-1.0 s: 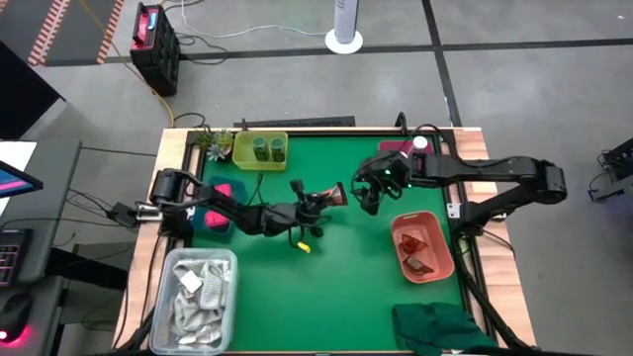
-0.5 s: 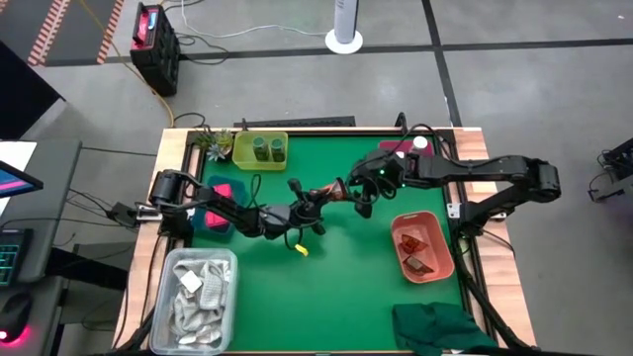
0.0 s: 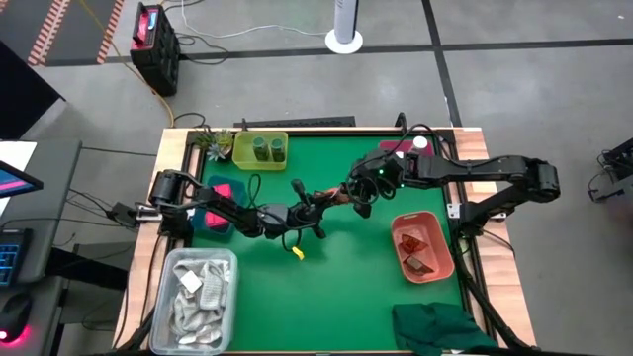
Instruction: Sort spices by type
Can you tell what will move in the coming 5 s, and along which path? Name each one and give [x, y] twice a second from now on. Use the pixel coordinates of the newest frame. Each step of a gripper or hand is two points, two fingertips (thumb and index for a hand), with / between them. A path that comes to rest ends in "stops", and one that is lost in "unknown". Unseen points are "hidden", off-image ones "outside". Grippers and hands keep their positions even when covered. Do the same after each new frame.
red spice packet: [336, 195] [360, 202] [384, 209] [407, 212] [418, 224] [418, 234] [416, 235] stops
robot's left gripper: [335, 195]/[335, 196] [332, 192]/[337, 205] [327, 191]/[332, 206] [318, 189]/[323, 205] [318, 189]/[323, 205] [318, 189]/[323, 205] [315, 188]/[321, 204] [307, 196]/[310, 213] [272, 184]/[276, 200] [253, 191]/[256, 206] [251, 210]/[249, 225]
robot's right gripper: [342, 192]/[342, 191] [355, 196]/[355, 196] [395, 206]/[395, 206] [415, 203]/[415, 202] [431, 218]/[431, 217] [423, 228]/[423, 224] [422, 222]/[424, 216] [398, 202]/[401, 192] [393, 191]/[394, 182] [412, 182]/[413, 175] [415, 179]/[416, 172]

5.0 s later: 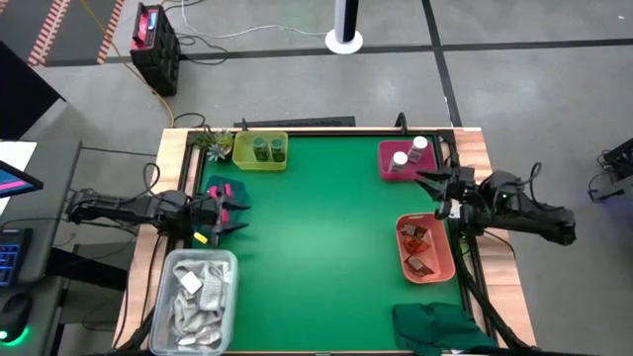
human hand: outside outside outside outside [0, 333]/[15, 317] [0, 317]/[10, 298] stops
robot's right gripper: [415, 179]/[416, 172] [408, 182]/[409, 176] [404, 187]/[406, 180] [402, 195]/[404, 188] stops

